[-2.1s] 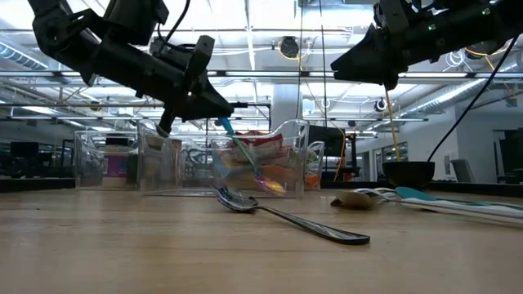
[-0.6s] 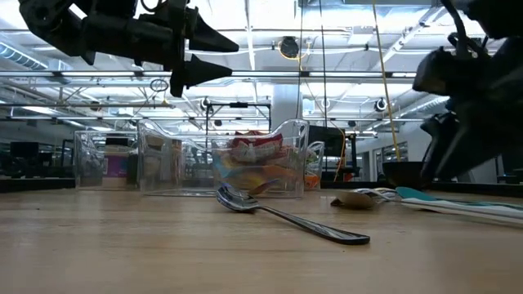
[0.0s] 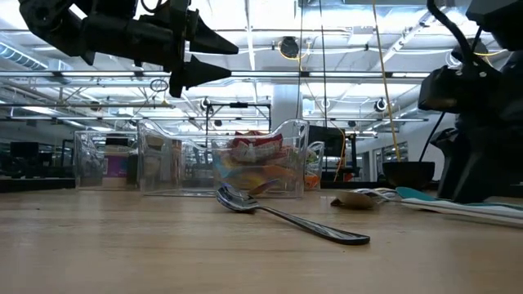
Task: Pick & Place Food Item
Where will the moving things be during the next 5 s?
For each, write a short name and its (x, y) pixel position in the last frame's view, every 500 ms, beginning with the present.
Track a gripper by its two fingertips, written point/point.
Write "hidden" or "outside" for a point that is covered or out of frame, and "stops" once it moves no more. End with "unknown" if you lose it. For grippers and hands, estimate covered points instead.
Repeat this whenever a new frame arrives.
iridescent metal spoon: (400, 200) (387, 198) (372, 134) (358, 69) (325, 35) (315, 35) (315, 35) (300, 36) (276, 53) (228, 118) (227, 144)
robot's left gripper: (232, 72)/(238, 49) (232, 72)/(238, 49) (232, 72)/(238, 49) (235, 60)/(239, 34) (244, 31)/(247, 4) (295, 22)/outside (309, 17)/(317, 1) (312, 10)/(313, 8) (284, 20)/(284, 19) (239, 105)/(239, 105) (217, 137)/(217, 137)
robot's right gripper: (465, 234)/(451, 227) (462, 234)/(461, 233) (430, 181)/(430, 181) (371, 83)/(371, 84) (322, 39)/(322, 39) (307, 41)/(307, 41) (308, 39)/(308, 40) (307, 40)/(308, 41) (322, 33)/(326, 39) (328, 31)/(331, 38) (328, 32)/(331, 39)

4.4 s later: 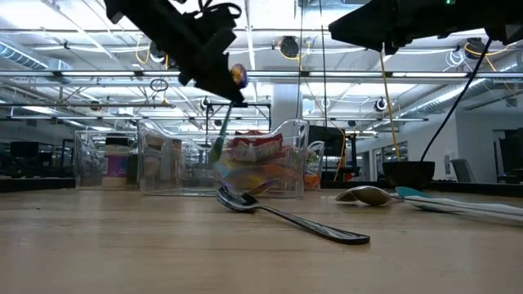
iridescent metal spoon: (228, 113) (227, 139) (226, 164) (226, 190) stops
spoon with white and teal handle: (430, 202) (430, 202) (430, 202) (430, 202) (430, 202) (430, 202) (430, 202) (410, 199) (402, 195) (452, 188) (459, 166)
teal plastic spoon: (462, 204) (462, 204) (462, 204) (462, 204) (462, 204) (462, 204) (462, 204) (462, 205) (466, 205) (483, 205) (489, 205)
spoon with white and teal handle: (433, 204) (433, 204) (433, 204) (433, 204) (433, 204) (433, 204) (433, 204) (405, 203) (387, 201) (430, 200) (434, 196)
robot's left gripper: (244, 98)/(244, 98) (217, 134)/(217, 134) (216, 138)/(217, 138) (219, 130)/(227, 131) (236, 78)/(240, 67) (224, 51)/(224, 33) (223, 56)/(223, 38) stops
robot's right gripper: (328, 29)/(331, 36) (328, 32)/(331, 39) (328, 32)/(331, 39) (328, 33)/(331, 41) (353, 56)/(353, 63) (394, 166)/(382, 165) (402, 213)/(389, 208) (407, 218)/(405, 217) (404, 209)/(403, 208) (454, 198)/(454, 198) (490, 166)/(490, 167)

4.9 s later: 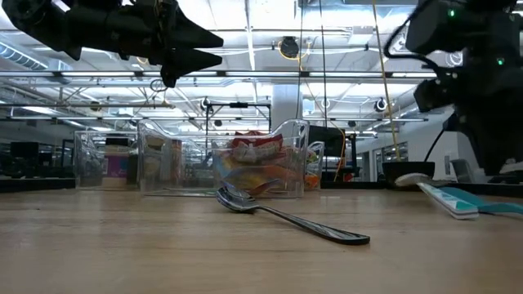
spoon with white and teal handle: (469, 174) (418, 134) (366, 95) (315, 56) (319, 54) (319, 54) (318, 54) (306, 57) (273, 77) (271, 105) (268, 133)
spoon with white and teal handle: (438, 195) (417, 197) (396, 200) (374, 202) stops
robot's left gripper: (223, 58)/(223, 41) (223, 58)/(223, 41) (226, 43)/(225, 23) (269, 29)/(272, 7) (301, 19)/(309, 0) (295, 27)/(304, 11) (296, 26)/(302, 17) (295, 25)/(295, 25) (251, 53)/(251, 52) (239, 99)/(239, 98) (245, 107)/(247, 105)
robot's right gripper: (491, 176)/(490, 176) (479, 145)/(479, 145) (345, 53)/(344, 54) (312, 61)/(312, 61) (316, 59)/(316, 59) (317, 60)/(317, 60) (314, 58)/(314, 58) (314, 57)/(316, 58) (336, 37)/(342, 39) (334, 40)/(341, 42) (334, 44)/(341, 46)

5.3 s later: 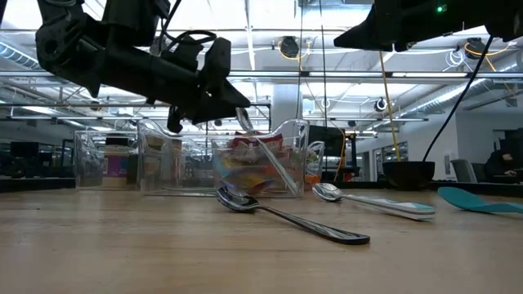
spoon with white and teal handle: (266, 150) (257, 171) (248, 189) stops
teal plastic spoon: (489, 204) (489, 204) (489, 204) (489, 204) (489, 204) (489, 204) (487, 202) (402, 129) (324, 74) (302, 69) (302, 62)
robot's left gripper: (242, 110)/(250, 102) (239, 98)/(251, 89) (234, 73)/(247, 58) (240, 72)/(245, 52) (240, 71)/(245, 51) (240, 72)/(245, 51) (240, 72)/(245, 51) (240, 71)/(245, 50) (244, 59)/(249, 35) (278, 64)/(287, 43) (299, 74)/(312, 60)
robot's right gripper: (334, 44)/(341, 46) (335, 45)/(341, 46) (333, 45)/(337, 49) (413, 140)/(409, 148) (461, 192)/(458, 205) (459, 199)/(455, 210) (458, 207)/(457, 209) (394, 93)/(394, 93) (330, 34)/(330, 34) (322, 35)/(322, 35) (324, 22)/(324, 22)

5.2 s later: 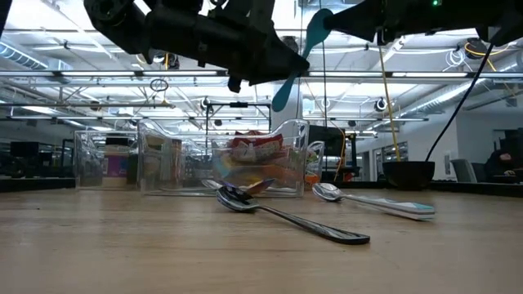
teal plastic spoon: (302, 60) (271, 65) (236, 112) (233, 161) (231, 190) stops
spoon with white and teal handle: (374, 202) (374, 202) (374, 202) (374, 202) (374, 202) (374, 202) (374, 202) (375, 203) (375, 203) (413, 197) (367, 140)
robot's left gripper: (302, 70)/(308, 64) (276, 72)/(277, 71) (241, 115)/(241, 115) (229, 138)/(232, 136) (233, 107)/(240, 96) (238, 60)/(239, 42) (227, 73)/(231, 57) stops
robot's right gripper: (324, 23)/(324, 23) (326, 36)/(328, 40) (327, 38)/(332, 45) (327, 38)/(331, 45) (325, 64)/(329, 72) (333, 134)/(337, 144) (325, 176)/(327, 187) (317, 190)/(320, 200) (321, 201)/(322, 206) (328, 189)/(328, 189) (324, 92)/(324, 92)

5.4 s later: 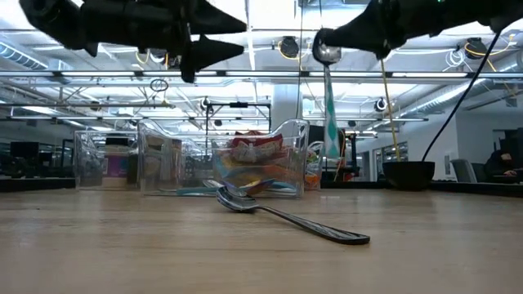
spoon with white and teal handle: (329, 94) (330, 67) (330, 66) (302, 67) (249, 96) (226, 147) (221, 176) (219, 188) stops
robot's left gripper: (244, 47)/(245, 25) (318, 66)/(325, 46) (335, 72)/(343, 57) (308, 71)/(309, 69) (244, 111)/(245, 112) (224, 147)/(227, 148) (235, 116)/(242, 111) (233, 83)/(229, 56) (223, 175)/(233, 154) (218, 186)/(235, 168) (214, 200)/(233, 183)
robot's right gripper: (324, 42)/(324, 42) (339, 13)/(339, 13) (342, 5)/(342, 5) (341, 7)/(342, 8) (340, 6)/(343, 14) stops

